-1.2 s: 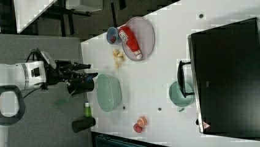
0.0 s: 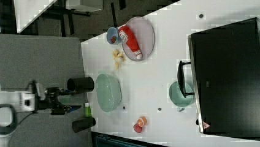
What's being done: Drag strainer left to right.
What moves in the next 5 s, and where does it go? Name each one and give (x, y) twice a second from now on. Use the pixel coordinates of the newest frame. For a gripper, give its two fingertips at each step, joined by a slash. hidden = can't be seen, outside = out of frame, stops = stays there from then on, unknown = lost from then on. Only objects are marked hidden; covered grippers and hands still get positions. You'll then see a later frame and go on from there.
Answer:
green oval strainer: (109, 93) (109, 93) (110, 93) (111, 93) (113, 93) (113, 92) (115, 90) (123, 88) (132, 87) (141, 85) (147, 85)
black robot gripper: (76, 92)/(81, 107) (78, 91)/(85, 106) (86, 89)/(94, 105) (104, 86)/(109, 102) (116, 84)/(119, 100) (115, 83)/(118, 99) (118, 82)/(120, 99) (127, 80)/(128, 98) (137, 78)/(138, 96) (147, 76)/(149, 95) (154, 75)/(155, 94)

